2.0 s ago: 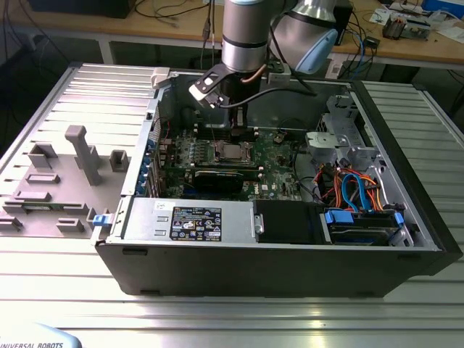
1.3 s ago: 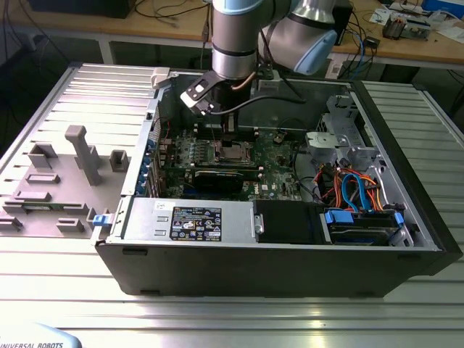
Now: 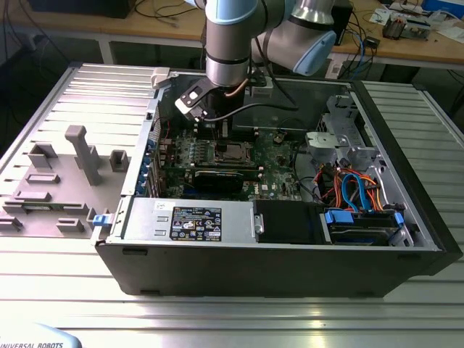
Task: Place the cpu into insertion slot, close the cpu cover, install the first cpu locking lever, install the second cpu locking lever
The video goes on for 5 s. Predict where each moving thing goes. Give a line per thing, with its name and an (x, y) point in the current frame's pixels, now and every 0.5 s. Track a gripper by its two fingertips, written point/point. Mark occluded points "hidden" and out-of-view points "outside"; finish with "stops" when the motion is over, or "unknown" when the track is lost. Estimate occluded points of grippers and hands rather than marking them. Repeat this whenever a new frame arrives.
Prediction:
metal cpu socket cover: (220, 149) (220, 149) (222, 149) (230, 150) stops
gripper: (221, 151)/(221, 151) (221, 149)/(221, 149) (222, 149)/(222, 149) (232, 150)/(232, 150) (232, 150)/(232, 150) (232, 150)/(232, 150) (232, 149)/(232, 149) (232, 146)/(232, 146) (233, 143)/(233, 143) (233, 139)/(233, 139) (234, 136)/(233, 136)

